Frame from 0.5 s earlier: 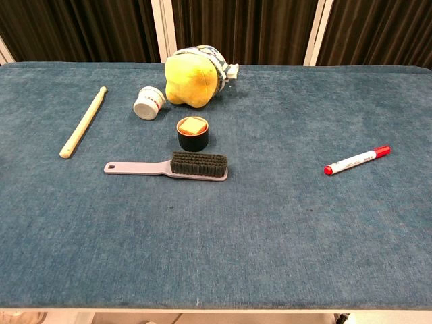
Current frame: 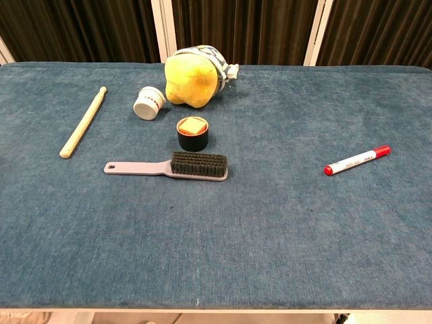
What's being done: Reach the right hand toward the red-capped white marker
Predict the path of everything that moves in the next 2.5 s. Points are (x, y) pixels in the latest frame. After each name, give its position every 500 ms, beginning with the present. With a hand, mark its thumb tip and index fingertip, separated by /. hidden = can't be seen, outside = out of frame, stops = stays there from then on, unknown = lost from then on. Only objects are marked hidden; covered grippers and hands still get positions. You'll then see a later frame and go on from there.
robot hand: outside outside (421, 158)/(401, 122) (372, 161)/(360, 137) (356, 166)/(354, 153) (349, 161)/(352, 151)

